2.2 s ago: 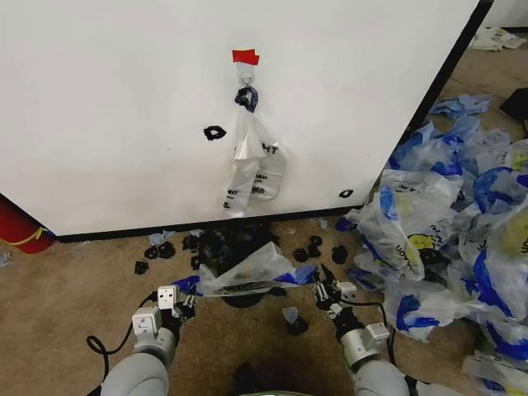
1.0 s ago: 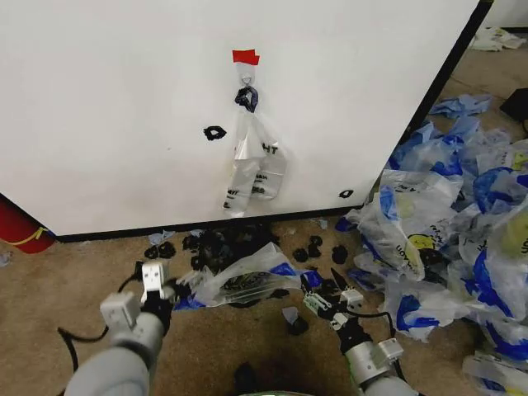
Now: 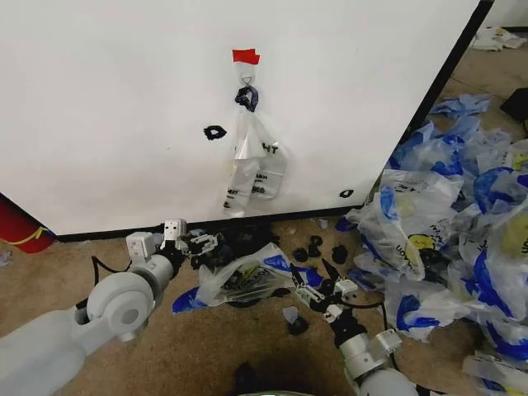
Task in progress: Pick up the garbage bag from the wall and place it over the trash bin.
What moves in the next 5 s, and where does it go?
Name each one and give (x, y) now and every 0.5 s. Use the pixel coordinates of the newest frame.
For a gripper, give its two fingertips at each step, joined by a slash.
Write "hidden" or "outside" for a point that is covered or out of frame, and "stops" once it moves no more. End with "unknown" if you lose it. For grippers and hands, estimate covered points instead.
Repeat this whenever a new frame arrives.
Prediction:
clear plastic bag with blue handles: (245, 278) (245, 278) (245, 278) (245, 278) (247, 273) (249, 268) (248, 271) (247, 280) (253, 275) (260, 271) (262, 271)
round black trash bin: (241, 271) (241, 271) (241, 271) (241, 271) (238, 263) (235, 255) (229, 260) (227, 274) (232, 275) (237, 276) (240, 275)
robot's left gripper: (191, 228)/(220, 228) (218, 222)/(242, 225) (211, 218)/(232, 224) (216, 227)/(233, 232) (223, 229)/(229, 231) (223, 230)/(223, 230) (204, 236)/(204, 236) (195, 245)/(196, 245) (193, 250)/(194, 250) (199, 256)/(199, 255) (202, 254)/(203, 253)
robot's right gripper: (322, 259)/(295, 264) (329, 260)/(302, 263) (332, 263)/(308, 266) (332, 262)/(309, 264) (332, 263)/(311, 265) (331, 261)/(311, 263) (328, 255)/(309, 257) (326, 249)/(307, 251) (324, 246)/(306, 248) stops

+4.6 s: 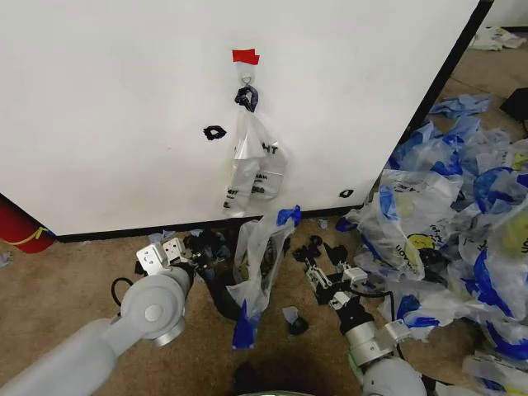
robot's left gripper: (199, 255)/(200, 255) (203, 254)/(203, 254) (208, 259)/(209, 259) (205, 260)/(220, 254) (188, 241)/(218, 234) (184, 237)/(215, 230) (185, 237)/(216, 230) (186, 238)/(216, 231) stops
robot's right gripper: (325, 245)/(307, 247) (328, 244)/(310, 246) (333, 246)/(315, 248) (334, 251)/(316, 253) (333, 255)/(306, 257) (319, 260)/(289, 260) (305, 257)/(277, 258) (293, 260)/(266, 261) (288, 260)/(266, 261) (283, 263)/(261, 264) (280, 262)/(263, 263)

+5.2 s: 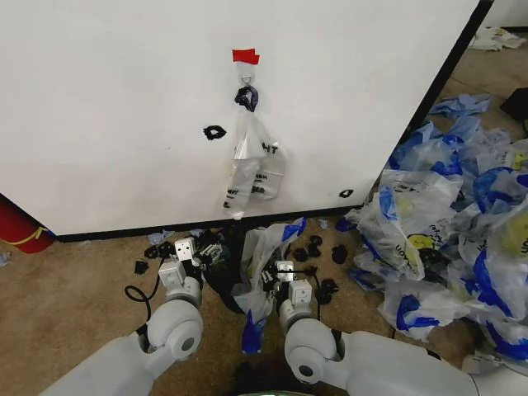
clear plastic bag with blue handles: (265, 275) (261, 274) (259, 271) (255, 255) (253, 252) (253, 252) (254, 252) (256, 252) (255, 250) (254, 245) (254, 244)
round black trash bin: (241, 271) (236, 276) (234, 276) (230, 266) (229, 266) (229, 266) (231, 266) (233, 265) (241, 261) (255, 253) (262, 253)
robot's left gripper: (186, 242)/(215, 235) (185, 239)/(214, 233) (186, 235)/(216, 229) (234, 243)/(265, 239) (225, 237)/(255, 234) (229, 233)/(258, 230) (236, 233)/(253, 231) (237, 230)/(237, 230) (218, 233)/(218, 233) (204, 231)/(204, 231) (194, 229)/(194, 229)
robot's right gripper: (278, 261)/(263, 262) (269, 261)/(267, 261) (269, 260)/(269, 260) (266, 244)/(266, 244) (264, 240)/(264, 240) (263, 241)/(262, 241) (262, 241)/(262, 241) (265, 241)/(265, 241) (275, 236)/(275, 236) (292, 231)/(292, 231) (299, 230)/(299, 230)

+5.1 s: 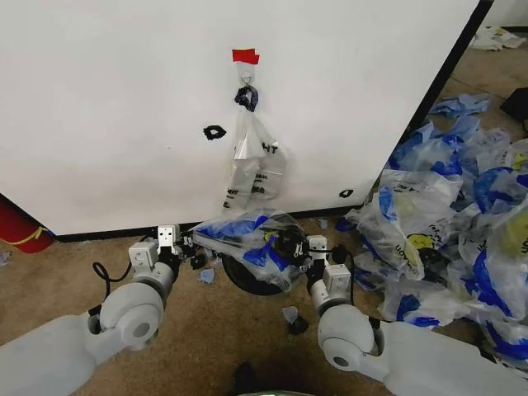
clear plastic bag with blue handles: (254, 244) (258, 238) (262, 233) (262, 235) (260, 237) (256, 237) (256, 238) (253, 237) (251, 236) stops
round black trash bin: (263, 253) (264, 248) (264, 243) (266, 243) (260, 246) (256, 247) (256, 247) (252, 246) (249, 245) stops
robot's left gripper: (193, 229)/(193, 229) (198, 225)/(201, 224) (208, 227)/(229, 226) (197, 222)/(231, 221) (208, 218)/(242, 218) (212, 221)/(245, 221) (213, 222)/(236, 222) (213, 218)/(242, 220) (210, 214)/(238, 224) (211, 219)/(226, 224) (213, 219)/(219, 221)
robot's right gripper: (299, 230)/(299, 230) (300, 230)/(300, 230) (299, 224)/(299, 224) (301, 223)/(301, 223) (297, 224)/(297, 224) (291, 224)/(290, 224) (291, 223)/(291, 223) (289, 221)/(289, 221) (283, 220)/(283, 220) stops

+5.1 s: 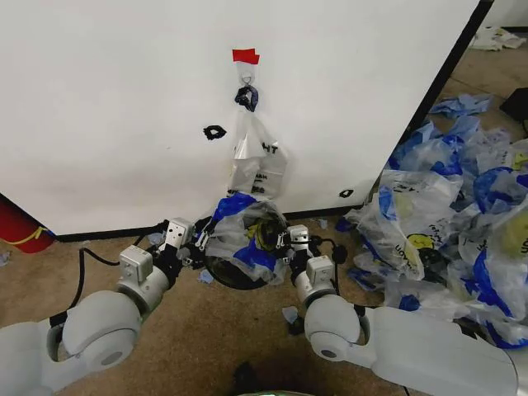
clear plastic bag with blue handles: (247, 236) (246, 238) (244, 238) (243, 235) (242, 232) (242, 233) (243, 234) (242, 234) (235, 239) (234, 240) (238, 234)
robot's left gripper: (212, 218)/(217, 220) (205, 213)/(209, 215) (195, 210)/(199, 211) (204, 204)/(222, 211) (198, 212)/(231, 227) (201, 214)/(224, 224) (211, 218)/(213, 219) (205, 212)/(205, 213) (186, 206)/(186, 206) (180, 216)/(180, 216) (190, 227)/(190, 228)
robot's right gripper: (280, 220)/(280, 220) (282, 222)/(281, 222) (284, 223)/(284, 223) (285, 218)/(284, 218) (280, 213)/(280, 213) (279, 215)/(279, 215) (279, 217)/(278, 217) (279, 218)/(279, 218) (276, 220)/(275, 220) (275, 216)/(275, 216) (279, 208)/(279, 208)

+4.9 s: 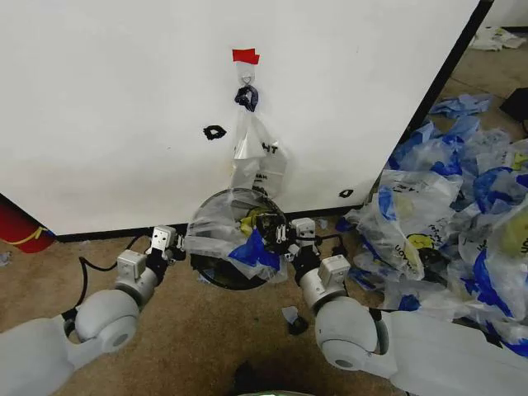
clear plastic bag with blue handles: (237, 234) (245, 231) (249, 224) (256, 219) (266, 207) (276, 195) (274, 198) (262, 199) (262, 199) (265, 198) (269, 196)
round black trash bin: (238, 239) (248, 237) (252, 229) (260, 224) (270, 212) (280, 200) (278, 203) (265, 204) (265, 202) (267, 200) (270, 198)
robot's left gripper: (187, 225)/(188, 225) (197, 234)/(197, 234) (186, 222)/(194, 224) (171, 215)/(197, 220) (186, 195)/(220, 196) (231, 236)/(261, 228) (258, 228)/(282, 210) (265, 230)/(287, 210) (269, 232)/(289, 214) (275, 229)/(282, 223) (278, 232)/(278, 232)
robot's right gripper: (278, 209)/(278, 209) (286, 206)/(286, 206) (291, 205)/(291, 205) (301, 202)/(301, 202) (329, 183)/(329, 183) (327, 174)/(327, 174) (322, 180)/(322, 180) (305, 181)/(305, 181) (303, 182)/(303, 182) (307, 181)/(307, 182) (313, 174)/(312, 174)

